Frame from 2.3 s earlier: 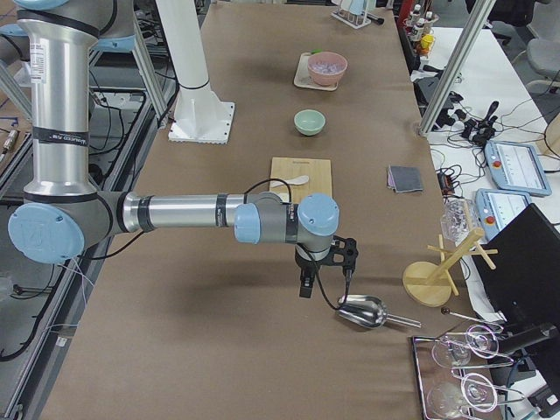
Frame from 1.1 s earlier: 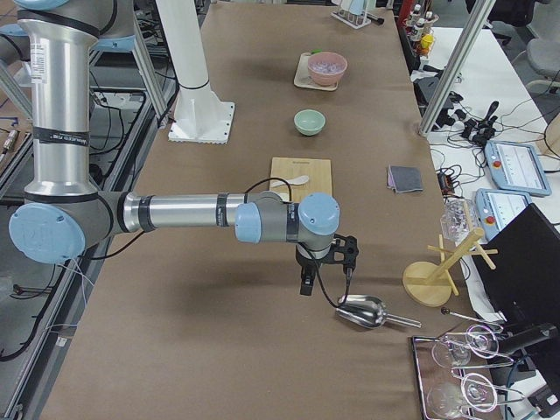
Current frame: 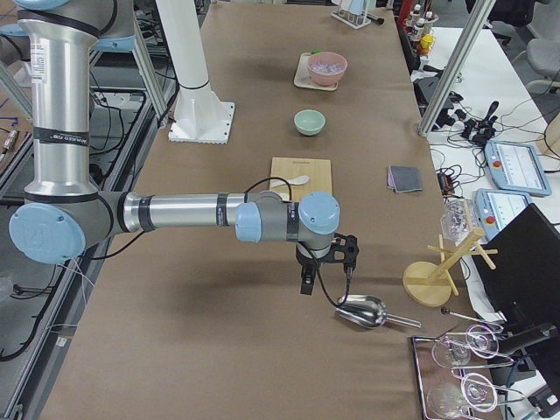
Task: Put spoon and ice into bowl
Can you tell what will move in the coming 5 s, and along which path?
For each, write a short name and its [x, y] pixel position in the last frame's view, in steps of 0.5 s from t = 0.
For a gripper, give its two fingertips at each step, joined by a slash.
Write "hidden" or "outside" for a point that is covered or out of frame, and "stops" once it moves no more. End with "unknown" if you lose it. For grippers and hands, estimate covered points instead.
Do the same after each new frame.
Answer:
robot's left gripper: outside outside outside outside outside outside outside/[331, 1] [340, 19]/[336, 24] [335, 40]/[332, 48] [333, 52]/[330, 61] [336, 58]/[333, 66]
robot's right gripper: [310, 258]/[306, 288] [310, 255]/[306, 285] [309, 253]/[306, 283] [309, 251]/[306, 281] [310, 249]/[307, 279] [313, 245]/[310, 275] [318, 238]/[317, 268] [326, 220]/[328, 249] [326, 207]/[327, 235] [324, 180]/[323, 207] [320, 166]/[318, 191]

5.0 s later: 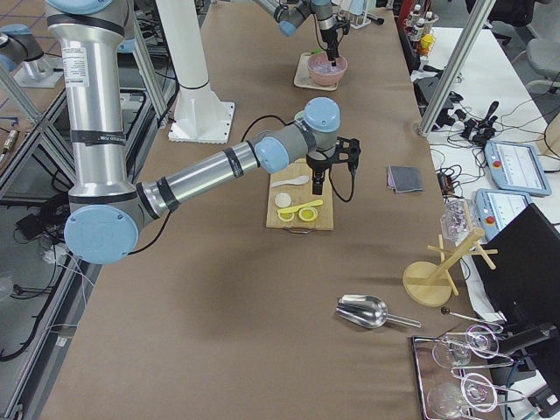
clear ice cube: [333, 68] [333, 68] [333, 68] [334, 67] [336, 62] [341, 51] [346, 41] stops
robot's left gripper: [336, 58]/[333, 66] [336, 61]/[333, 68] [334, 64]/[332, 69] [334, 66]/[333, 69] [336, 59]/[336, 61] [342, 40]/[341, 42] [346, 39]/[345, 40] stops
robot's right gripper: [320, 166]/[318, 191] [317, 161]/[316, 185] [315, 159]/[315, 182] [314, 158]/[314, 181] [312, 157]/[312, 180] [307, 155]/[309, 175] [297, 156]/[299, 174] [290, 169]/[292, 182] [287, 173]/[289, 185] [286, 175]/[288, 186] [285, 177]/[286, 186]

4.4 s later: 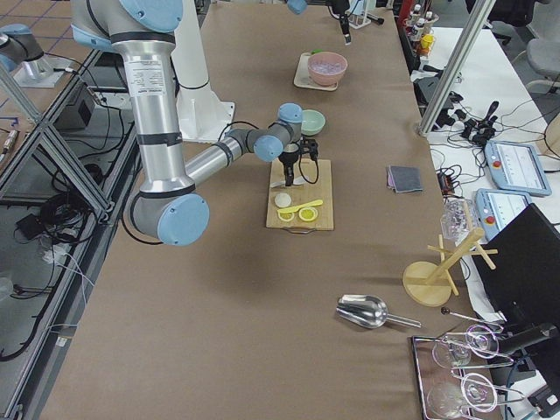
white spoon: [291, 181] [291, 178] [292, 175] [296, 163] [302, 147] [306, 133] [303, 129] [303, 124] [303, 119] [303, 116] [303, 125]
robot's left gripper: [348, 41]/[348, 43] [348, 41]/[348, 43] [347, 43]/[347, 44] [341, 55]/[341, 57] [317, 90]/[317, 91] [312, 108]/[312, 110] [318, 114]/[318, 116] [340, 78]/[337, 85] [359, 19]/[353, 26] outside/[356, 3] outside/[355, 4]
robot's right gripper: [286, 175]/[288, 186] [285, 177]/[286, 186] [287, 178]/[288, 179] [295, 162]/[295, 164] [302, 143]/[303, 144] [304, 134]/[303, 135] [301, 130]/[301, 131] [297, 126]/[297, 127] [300, 116]/[300, 117] [300, 116]/[300, 117] [301, 108]/[301, 119]

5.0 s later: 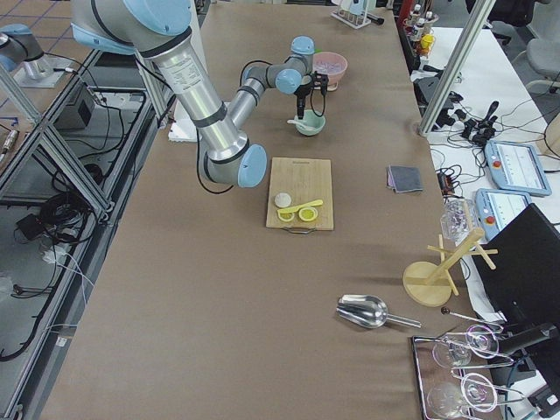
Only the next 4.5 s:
robot's left gripper: outside/[355, 4] [350, 2]/[344, 8] [340, 4]/[335, 12] [326, 2]/[323, 10] outside/[317, 0] outside outside stops
robot's right gripper: [301, 108]/[301, 119] [321, 112]/[323, 129] [354, 163]/[358, 183] [340, 229]/[347, 254] [319, 264]/[321, 293] [313, 267]/[314, 296] [315, 266]/[316, 296] [314, 270]/[315, 299] stops

